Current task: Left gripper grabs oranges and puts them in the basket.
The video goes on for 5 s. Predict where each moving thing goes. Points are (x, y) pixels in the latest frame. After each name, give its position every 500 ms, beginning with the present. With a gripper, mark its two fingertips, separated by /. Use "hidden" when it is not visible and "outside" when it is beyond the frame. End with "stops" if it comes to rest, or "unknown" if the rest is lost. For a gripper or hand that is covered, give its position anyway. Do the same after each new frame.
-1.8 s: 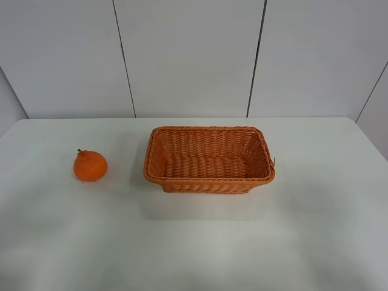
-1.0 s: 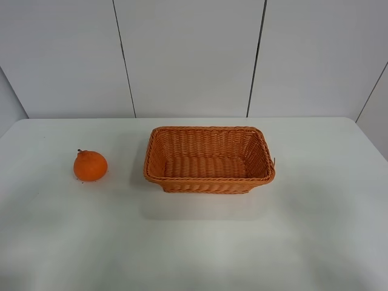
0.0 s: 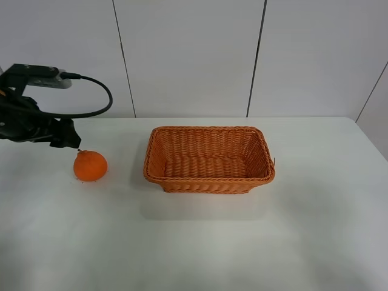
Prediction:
orange with a stem: (90, 165) (90, 166) (90, 166) (89, 163) (84, 144) (104, 117) (174, 129) (188, 144) (202, 158) (204, 160) (206, 162)
black left gripper: (62, 146)/(78, 145) (91, 154)/(102, 155) (91, 160)/(104, 156) (89, 162)/(103, 153) (84, 142)/(98, 132) (104, 116)/(115, 103) (173, 128)/(186, 118) (188, 142)/(202, 133) (203, 156)/(218, 149) (211, 162)/(220, 151) (213, 159)/(219, 144)

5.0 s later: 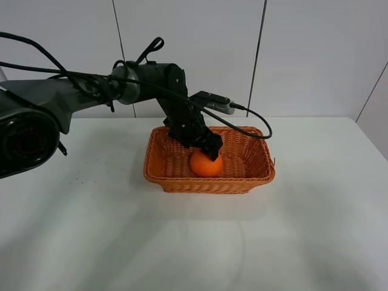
black left gripper: (213, 160)/(219, 145) (207, 145)/(214, 130) (146, 98)/(149, 80) (87, 74)/(87, 53) (54, 75)/(51, 52) outside outside outside outside outside outside

